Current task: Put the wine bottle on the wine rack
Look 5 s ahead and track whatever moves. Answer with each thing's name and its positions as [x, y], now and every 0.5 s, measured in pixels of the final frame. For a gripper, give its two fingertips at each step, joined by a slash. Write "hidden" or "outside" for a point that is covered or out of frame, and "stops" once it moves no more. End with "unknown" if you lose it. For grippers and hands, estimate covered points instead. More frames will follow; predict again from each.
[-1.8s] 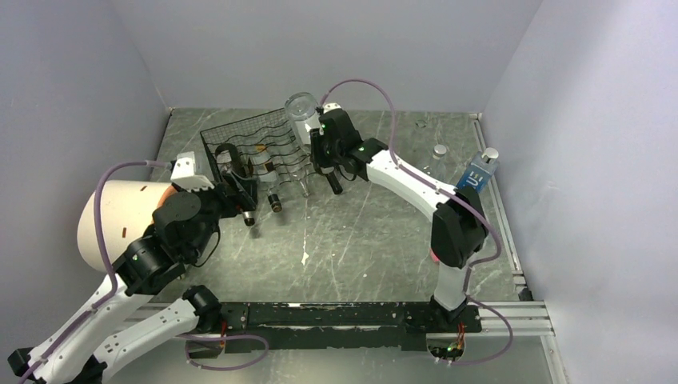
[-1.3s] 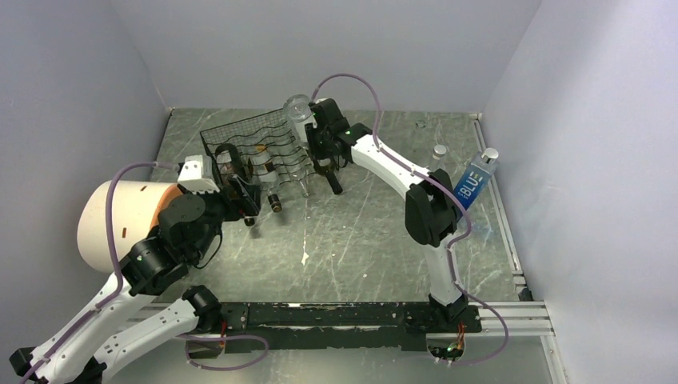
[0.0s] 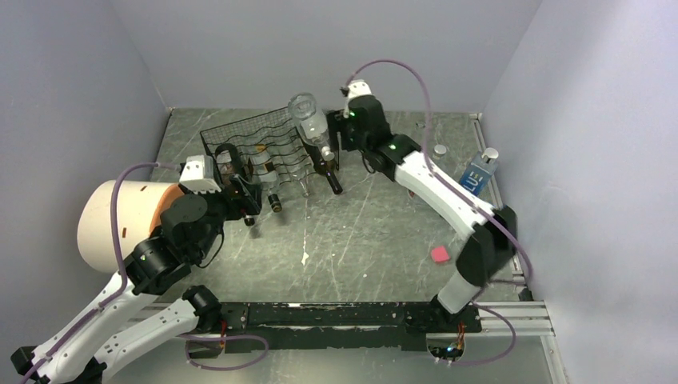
blue square bottle: [470, 187] [470, 187] [470, 187] [470, 187] [470, 187] [462, 193] [438, 197] [395, 195] [367, 193] [360, 187] [357, 186]
robot's left gripper: [228, 185]/[261, 183] [234, 184]/[266, 183] [236, 184]/[269, 184] [236, 185]/[269, 184] [242, 185]/[273, 185] [261, 181]/[291, 185] [283, 182]/[310, 190] [308, 186]/[330, 202] [327, 195]/[342, 216] [336, 190]/[351, 213] [342, 188]/[353, 207]
robot's right gripper: [331, 135]/[355, 130] [424, 115]/[453, 124] [482, 121]/[511, 143] [472, 152]/[499, 172] [473, 166]/[492, 179] [467, 168]/[487, 181] [444, 175]/[466, 184] [403, 176]/[422, 180] [385, 173]/[399, 176] [380, 169]/[391, 171] [380, 170]/[390, 171]

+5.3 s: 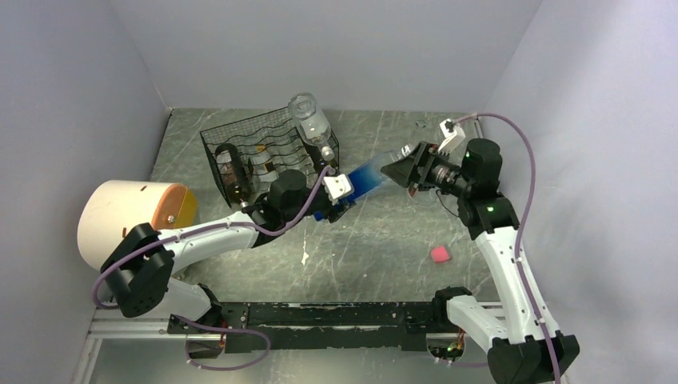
blue square bottle: [360, 184] [359, 170] [362, 174] [363, 186] [364, 190] [364, 192] [364, 191] [367, 184] [371, 176] [358, 167] [311, 176]
robot's left gripper: [345, 181]/[355, 202] [338, 155]/[346, 176] [349, 151]/[351, 171] [357, 167]/[355, 185] [358, 171]/[354, 190] [358, 173]/[354, 193] [356, 170]/[353, 190] [355, 165]/[354, 189] [319, 150]/[336, 181] [273, 137]/[307, 151] [245, 143]/[280, 146]
robot's right gripper: [383, 168]/[398, 169] [406, 146]/[431, 143] [395, 159]/[418, 152] [378, 190]/[398, 181] [371, 207]/[390, 196] [372, 208]/[388, 199] [377, 210]/[394, 200] [378, 208]/[395, 199] [385, 196]/[403, 188] [372, 190]/[389, 183] [324, 197]/[340, 188]

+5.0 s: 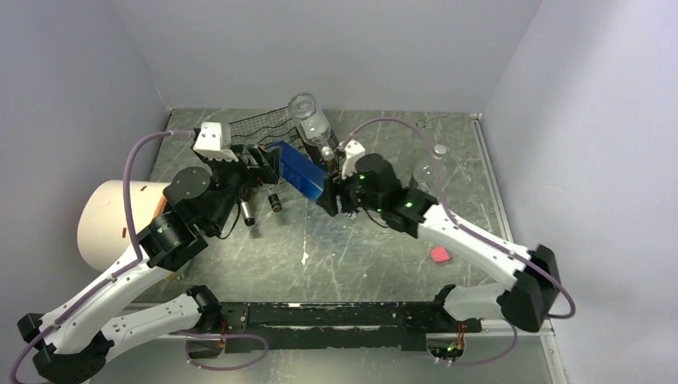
blue square bottle: [306, 177] [297, 152] [291, 150] [287, 144] [289, 146] stops
robot's left gripper: [243, 144]/[279, 146] [236, 147]/[274, 151] [237, 144]/[276, 150] [236, 142]/[275, 148] [229, 141]/[269, 147] [231, 141]/[270, 150] [243, 145]/[280, 156] [251, 148]/[287, 160] [256, 149]/[291, 161] [258, 148]/[293, 160] [278, 149]/[311, 164]
robot's right gripper: [319, 199]/[336, 190] [302, 177]/[321, 171] [295, 173]/[313, 168] [290, 167]/[308, 161] [280, 153]/[306, 147] [305, 128]/[335, 125] [399, 135]/[430, 144] [418, 128]/[448, 138] [411, 126]/[431, 130] [414, 125]/[424, 127] [407, 130]/[416, 132]

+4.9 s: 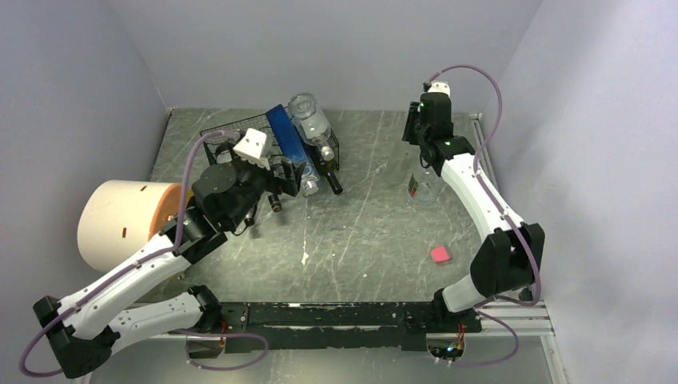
slim clear glass bottle: [408, 158] [397, 176] [392, 186] [391, 187] [389, 188] [390, 191] [394, 198] [394, 202] [394, 198] [395, 190] [393, 167]
robot's left gripper: [271, 148]/[305, 161] [333, 177]/[354, 198] [362, 203]/[379, 226] [368, 192]/[384, 212] [368, 195]/[379, 212] [371, 181]/[377, 202] [381, 171]/[381, 188] [385, 173]/[381, 190] [383, 175]/[378, 193] [384, 162]/[380, 194] [354, 147]/[373, 177]
robot's right gripper: [408, 128]/[417, 130] [401, 158]/[410, 159] [403, 169]/[411, 171] [404, 168]/[412, 170] [403, 170]/[411, 173] [402, 170]/[425, 171] [397, 187]/[420, 180] [387, 204]/[407, 197] [386, 210]/[402, 204] [391, 203]/[407, 199] [394, 185]/[411, 183]

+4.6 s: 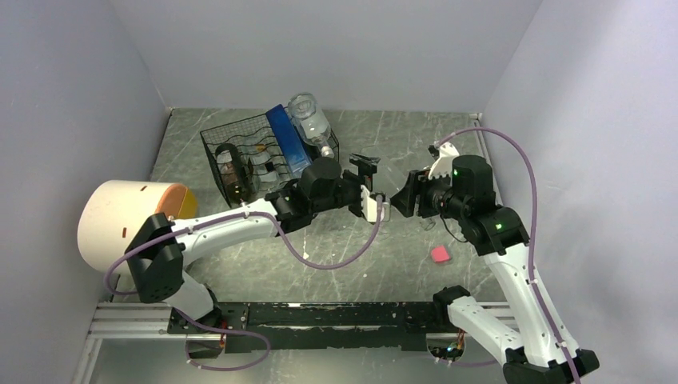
slim clear glass bottle: [395, 188] [392, 159] [340, 150] [279, 152] [250, 148] [243, 147] [249, 145] [255, 146] stops
robot's left gripper: [381, 162]/[380, 195] [341, 144]/[367, 170] [281, 128]/[319, 142] [221, 134]/[264, 137] [202, 142]/[247, 140] [183, 148]/[228, 141] [175, 151]/[219, 140] [182, 150]/[227, 142] [214, 143]/[257, 146] [251, 147]/[290, 155] [292, 165]/[321, 178]
robot's right gripper: [393, 199]/[410, 196] [391, 180]/[409, 178] [339, 169]/[354, 165] [278, 169]/[296, 165] [254, 168]/[273, 163] [251, 169]/[269, 164] [252, 165]/[272, 160] [247, 166]/[272, 159] [298, 144]/[326, 140] [404, 136]/[434, 143] [439, 151]/[467, 161]

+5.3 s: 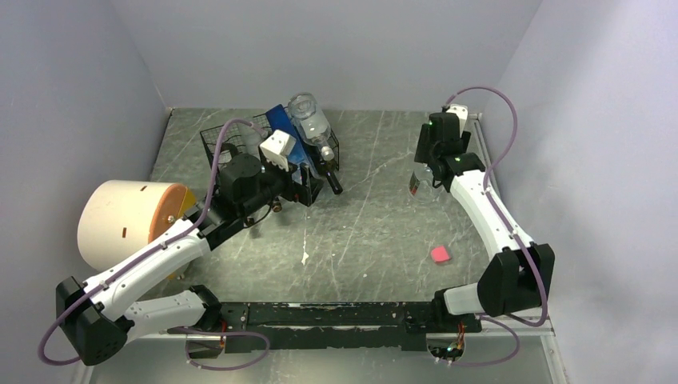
round clear bottle with dark label: [427, 178] [423, 177] [419, 176] [388, 181] [380, 185] [374, 186] [371, 183] stops
robot's right gripper: [426, 153]/[450, 158] [430, 149]/[443, 152] [421, 148]/[432, 150] [393, 161]/[403, 162] [395, 177]/[405, 177] [390, 183]/[400, 184] [381, 204]/[390, 204] [378, 221]/[387, 221] [375, 231]/[387, 231] [373, 226]/[389, 226] [370, 216]/[385, 215]

